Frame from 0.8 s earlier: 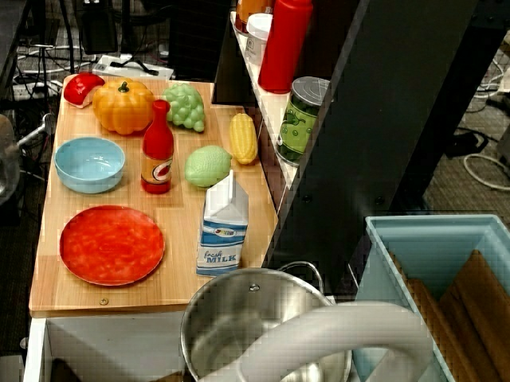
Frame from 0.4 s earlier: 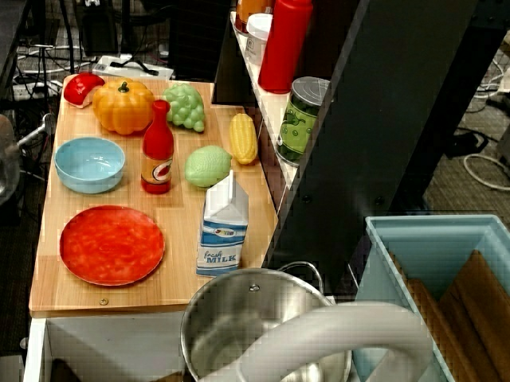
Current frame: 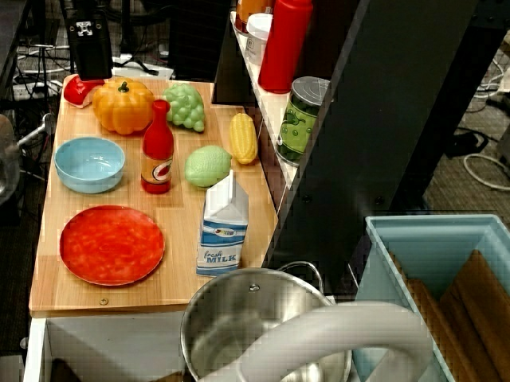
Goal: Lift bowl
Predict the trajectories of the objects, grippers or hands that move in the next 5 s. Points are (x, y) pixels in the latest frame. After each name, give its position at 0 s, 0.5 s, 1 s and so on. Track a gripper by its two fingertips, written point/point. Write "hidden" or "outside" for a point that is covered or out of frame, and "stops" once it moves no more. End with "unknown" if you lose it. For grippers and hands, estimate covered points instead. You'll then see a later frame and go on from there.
light blue bowl: (90, 165) (90, 165) (90, 165) (90, 165) (90, 165) (90, 165) (90, 165) (90, 165) (94, 161) (101, 152) (104, 108)
black robot gripper: (96, 78)/(100, 69) (94, 104)/(101, 90) (93, 130)/(102, 110) (90, 150)/(100, 128) (85, 166)/(96, 143) (86, 177)/(96, 153) (91, 185)/(99, 159) (94, 195)/(101, 168) (97, 195)/(101, 175) (103, 176)/(104, 166) (107, 123)/(108, 116)

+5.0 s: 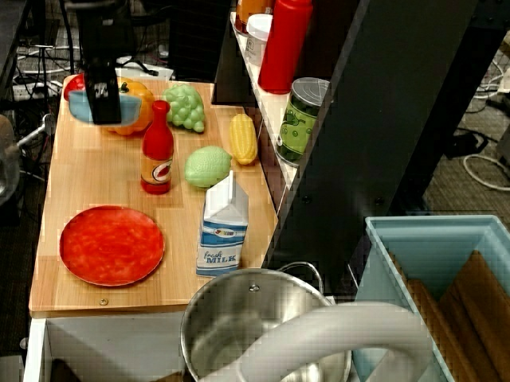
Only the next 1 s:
light blue bowl: (104, 108) (114, 72) (133, 41)
black robot gripper: (107, 123)/(108, 116) (118, 83)/(119, 79) (140, 48)/(140, 46)

